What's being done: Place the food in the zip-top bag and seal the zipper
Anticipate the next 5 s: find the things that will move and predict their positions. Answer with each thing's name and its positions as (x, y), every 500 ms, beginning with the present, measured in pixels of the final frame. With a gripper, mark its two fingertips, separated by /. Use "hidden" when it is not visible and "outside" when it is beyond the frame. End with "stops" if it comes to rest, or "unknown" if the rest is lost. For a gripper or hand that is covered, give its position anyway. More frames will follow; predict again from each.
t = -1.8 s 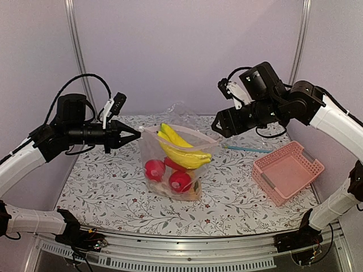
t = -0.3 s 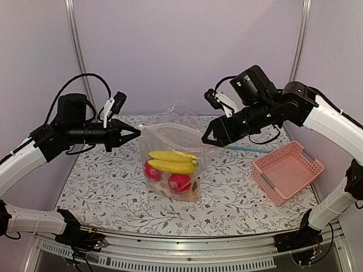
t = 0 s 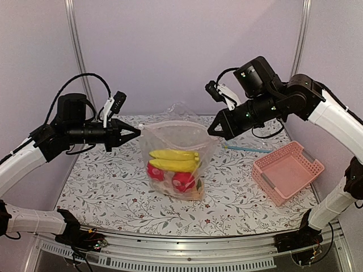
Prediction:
clear zip-top bag with pink zipper: (178, 158) (180, 159) (181, 161) (182, 163) (183, 164) (183, 165) (183, 165) (183, 165) (183, 165) stops
robot's left gripper: (140, 132)/(140, 132) (143, 134)/(143, 134) (145, 138)/(145, 138) (145, 142)/(145, 142) (146, 144)/(146, 144) (146, 144)/(146, 144) (146, 145)/(146, 145) (146, 143)/(146, 143) (145, 141)/(145, 141) (144, 139)/(144, 139) (143, 136)/(143, 136)
robot's right gripper: (209, 132)/(209, 132) (212, 129)/(215, 128) (182, 127)/(193, 116) (153, 140)/(159, 127) (146, 146)/(151, 134) (146, 143)/(148, 137) (147, 141)/(147, 140) (148, 139)/(148, 138) (149, 137)/(150, 137) (154, 138)/(154, 137) (161, 137)/(161, 136)

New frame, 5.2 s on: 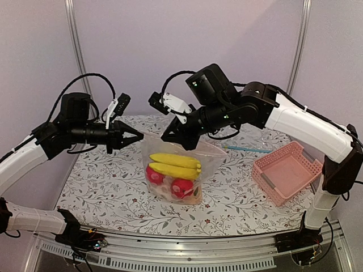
clear zip-top bag with pink zipper: (179, 165) (177, 165) (175, 164) (172, 163) (170, 160) (168, 160) (168, 159) (166, 156) (164, 151) stops
yellow banana bunch: (175, 166) (174, 164) (172, 163) (169, 160) (167, 159) (166, 158) (165, 157) (163, 154) (162, 146) (163, 138) (163, 136)
red round fruit: (155, 174) (155, 173) (154, 171) (152, 169) (150, 168) (149, 167) (149, 166) (146, 164) (145, 159) (149, 149) (149, 147)
red round fruit: (182, 187) (181, 186) (179, 185) (176, 182) (174, 181) (173, 180) (172, 179) (171, 175) (169, 164) (165, 145) (165, 142)
pale green cabbage: (164, 186) (164, 186) (163, 185) (162, 184) (160, 182) (159, 182) (159, 181) (156, 180) (153, 175) (152, 164) (152, 162)
yellow-orange round fruit: (192, 194) (191, 195) (190, 195) (189, 195) (187, 194) (186, 193) (185, 192) (182, 188) (178, 179) (174, 167) (174, 166)
robot's left gripper: (142, 135)/(142, 135) (140, 133)/(140, 133) (137, 130)/(137, 130) (134, 127)/(134, 127) (132, 126)/(132, 126) (131, 125)/(131, 125) (130, 125)/(130, 125) (128, 123)/(128, 123) (121, 118)/(134, 123) (99, 122)/(117, 119) (71, 136)/(88, 127)
robot's right gripper: (165, 138)/(166, 137) (174, 138)/(175, 138) (185, 139)/(186, 138) (193, 140)/(194, 139) (201, 140)/(201, 139) (203, 140)/(204, 139) (206, 140)/(207, 139) (205, 150)/(221, 132) (215, 141)/(236, 126) (236, 130)/(258, 127) (269, 133)/(288, 139)

